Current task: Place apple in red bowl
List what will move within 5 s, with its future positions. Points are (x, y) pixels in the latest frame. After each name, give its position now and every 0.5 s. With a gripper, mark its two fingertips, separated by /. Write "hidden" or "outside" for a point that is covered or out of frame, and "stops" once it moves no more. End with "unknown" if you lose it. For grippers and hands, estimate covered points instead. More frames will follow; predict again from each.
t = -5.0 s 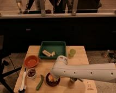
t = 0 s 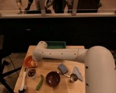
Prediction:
orange-yellow apple: (34, 63) (33, 63) (33, 63) (33, 63) (32, 63) (32, 63) (32, 62) (32, 62) stops
robot's right gripper: (35, 62)/(34, 61) (33, 61)/(32, 60) (32, 62)/(32, 61) (32, 61)/(31, 60) (32, 63)/(30, 59) (33, 65)/(29, 57) (32, 63)/(30, 59) (32, 62)/(31, 59) (32, 62)/(31, 59) (32, 63)/(30, 58) (32, 63)/(30, 58)

